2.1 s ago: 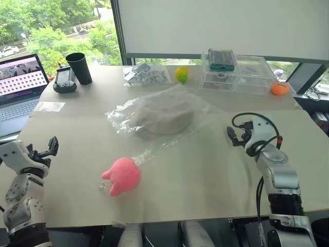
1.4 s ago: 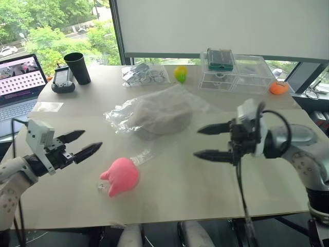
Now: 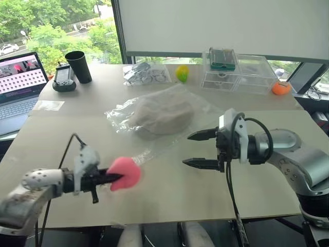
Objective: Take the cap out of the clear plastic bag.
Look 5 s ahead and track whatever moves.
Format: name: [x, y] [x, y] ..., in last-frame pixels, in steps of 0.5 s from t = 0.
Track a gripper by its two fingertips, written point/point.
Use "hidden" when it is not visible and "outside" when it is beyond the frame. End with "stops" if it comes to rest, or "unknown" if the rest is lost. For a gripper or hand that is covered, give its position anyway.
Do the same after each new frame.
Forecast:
pink plush toy: [124, 173] [96, 143] [73, 123] [60, 113] [58, 113] [49, 115] stops
left gripper: [119, 172]/[124, 176] [92, 141]/[98, 144] [71, 119]/[77, 122] [52, 108]/[67, 109] [43, 107]/[66, 108] [46, 107]/[68, 111] [77, 105]/[94, 117] [86, 134]/[98, 152] [88, 135]/[100, 154] [90, 134]/[101, 153] [91, 133]/[103, 152]
right gripper: [182, 162]/[187, 138] [181, 162]/[187, 140] [180, 162]/[187, 141] [181, 160]/[188, 140] [181, 160]/[189, 140] [182, 159]/[190, 139] [187, 154]/[195, 135] [180, 153]/[184, 132] [164, 152]/[166, 132] [162, 149]/[162, 136] [160, 146]/[159, 139]

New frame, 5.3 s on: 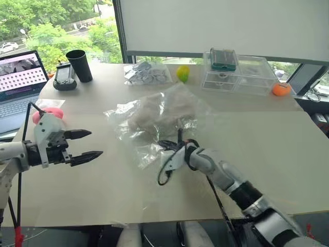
pink plush toy: [48, 117] [46, 118] [42, 121] [42, 121] [42, 120] [42, 120] [44, 120] [48, 119] [49, 118] [53, 116] [53, 116]
clear plastic bag: [161, 120] [166, 124] [169, 127] [183, 121] [187, 122] [188, 123] [188, 123] [190, 123] [192, 123] [196, 123] [196, 122]
beige cap: [163, 116] [167, 122] [171, 125] [182, 118] [185, 116] [186, 116] [186, 116] [188, 116] [190, 115] [193, 115] [193, 115]
left gripper: [92, 133]/[103, 152] [96, 132]/[107, 151] [99, 132]/[109, 151] [99, 133]/[110, 152] [100, 134]/[110, 153] [101, 134]/[112, 152] [104, 133]/[114, 152] [124, 126]/[132, 146] [132, 127]/[140, 149] [154, 125]/[158, 146] [159, 126]/[158, 142]
right gripper: [158, 144]/[157, 142] [174, 145]/[174, 143] [185, 146]/[185, 144] [201, 137]/[201, 135] [207, 141]/[203, 133] [215, 145]/[209, 134] [245, 151]/[235, 136] [197, 162]/[194, 136] [175, 155]/[185, 134] [174, 157]/[188, 137] [172, 157]/[187, 138]

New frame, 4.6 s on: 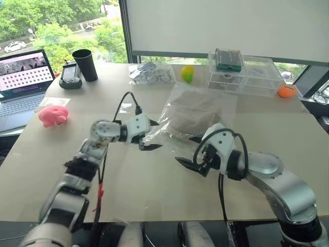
pink plush toy: [53, 116] [52, 116] [51, 117] [49, 118] [52, 116] [52, 116] [52, 116] [52, 116] [51, 117] [47, 118] [48, 118]
clear plastic bag: [196, 122] [195, 122] [194, 122] [189, 130] [190, 132] [192, 130] [194, 128] [196, 127] [195, 128] [192, 129] [192, 129]
beige cap: [194, 115] [193, 115] [192, 115] [185, 123] [187, 125] stops
left gripper: [159, 124]/[163, 146] [159, 126]/[156, 141] [157, 131]/[160, 137] [158, 150]/[161, 157] [159, 137]/[160, 142] [164, 128]/[165, 132] [169, 118]/[170, 122] [173, 112]/[175, 117] [169, 117]/[170, 122] [160, 129]/[161, 137] [160, 136]/[162, 153]
right gripper: [175, 157]/[188, 138] [172, 156]/[187, 137] [170, 158]/[185, 139] [180, 148]/[197, 130] [185, 145]/[202, 129] [184, 145]/[201, 130] [183, 145]/[199, 130] [181, 150]/[194, 131] [183, 147]/[197, 134] [181, 145]/[192, 139] [181, 146]/[192, 140]

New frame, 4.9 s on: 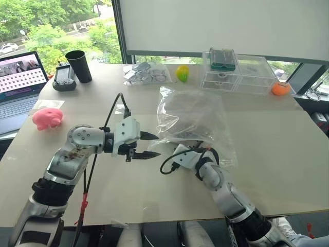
beige cap: [188, 125] [188, 125] [188, 125] [190, 125] [190, 125] [189, 125] [189, 124] [189, 122] [188, 123] [186, 127] [186, 134]
left gripper: [159, 138]/[161, 154] [162, 127]/[167, 151] [168, 122]/[173, 140] [172, 128]/[173, 130] [173, 124]/[174, 127] [173, 119]/[175, 121] [173, 117]/[174, 119] [172, 117]/[173, 119] [170, 118]/[171, 120] [168, 119]/[170, 121] [166, 116]/[169, 118]
right gripper: [181, 146]/[192, 140] [181, 146]/[192, 140] [182, 146]/[192, 139] [183, 145]/[193, 137] [183, 144]/[193, 136] [183, 143]/[190, 133] [181, 140]/[184, 133] [178, 136]/[181, 131] [178, 135]/[181, 132] [184, 138]/[186, 135] [192, 133]/[194, 130]

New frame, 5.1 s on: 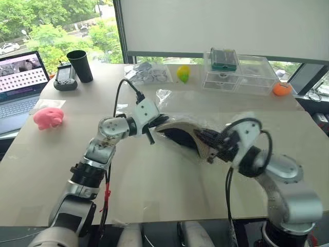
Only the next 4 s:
clear plastic bag: [189, 127] [188, 127] [189, 124] [188, 120] [185, 121] [184, 123] [183, 125] stops
beige cap: [186, 135] [193, 119] [241, 39] [189, 105] [187, 117] [189, 118] stops
left gripper: [166, 115]/[169, 117] [161, 113]/[163, 116] [165, 112]/[168, 115] [165, 118]/[167, 120] [162, 124]/[164, 127] [161, 125]/[165, 136] [158, 125]/[165, 146] [118, 124]/[132, 137] [63, 119]/[87, 118]
right gripper: [194, 132]/[195, 129] [218, 105]/[221, 102] [292, 41]/[297, 39] [193, 104]/[195, 101] [187, 131]/[189, 128] [191, 140]/[196, 126] [192, 142]/[201, 122] [214, 129]/[230, 116] [246, 115]/[269, 112]

